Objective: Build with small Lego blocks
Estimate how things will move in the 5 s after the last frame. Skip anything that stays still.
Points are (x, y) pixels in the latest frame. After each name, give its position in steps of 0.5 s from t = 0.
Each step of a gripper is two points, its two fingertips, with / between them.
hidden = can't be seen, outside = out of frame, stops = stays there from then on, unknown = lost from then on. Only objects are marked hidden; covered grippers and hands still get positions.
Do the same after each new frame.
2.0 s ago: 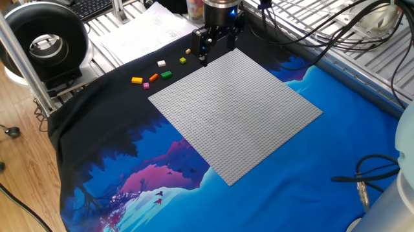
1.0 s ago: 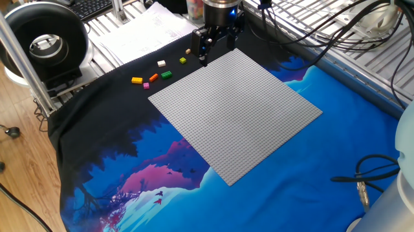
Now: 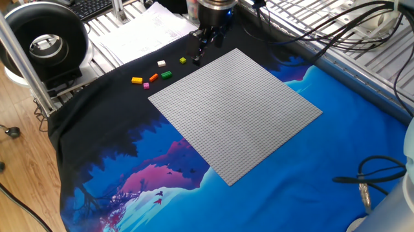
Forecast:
gripper: (197, 64)/(217, 48) (209, 58)/(221, 40) (217, 50)/(222, 27) (218, 49)/(221, 25) (216, 50)/(220, 26) (212, 53)/(217, 30) (223, 51)/(220, 31) (224, 50)/(217, 32) (220, 49)/(213, 31) stops

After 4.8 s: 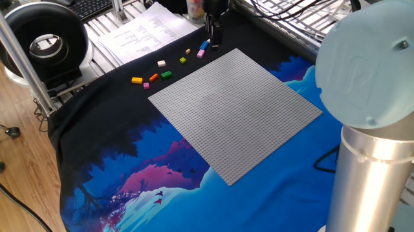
gripper: (214, 51)/(210, 32) (224, 45)/(215, 29) (233, 34)/(219, 21) (229, 32)/(216, 21) (222, 38)/(209, 25) (218, 44)/(205, 31) (217, 48)/(204, 35) (218, 51)/(205, 38) (219, 50)/(208, 36) (217, 47)/(208, 33) (219, 46)/(210, 31)

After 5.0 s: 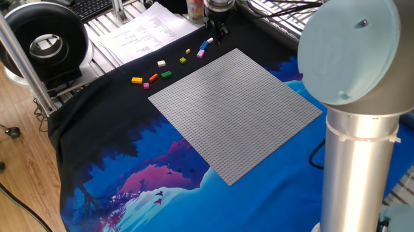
gripper: (219, 46)/(210, 32) (220, 47)/(211, 34) (218, 50)/(208, 36) (220, 51)/(208, 37) (218, 50)/(205, 38) (215, 49)/(201, 38) (213, 51)/(200, 40) (213, 49)/(200, 40) (214, 52)/(201, 42) stops

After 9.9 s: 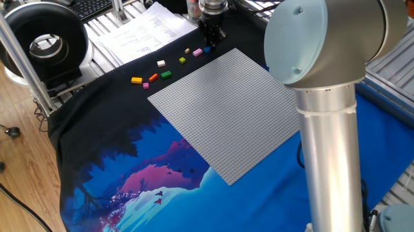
blue Lego brick: (209, 49) (210, 49) (211, 49) (214, 53) (217, 57) (218, 57) (218, 57) (220, 57) (224, 57) (226, 58) (227, 59)
gripper: (212, 50)/(209, 47) (213, 50)/(210, 47) (216, 50)/(212, 47) (218, 52)/(215, 49) (220, 57)/(217, 53) (222, 58)/(219, 55) (223, 56)/(220, 53) (223, 56)/(220, 53) (230, 59)/(226, 55) (234, 61)/(230, 57) (232, 62)/(228, 58)

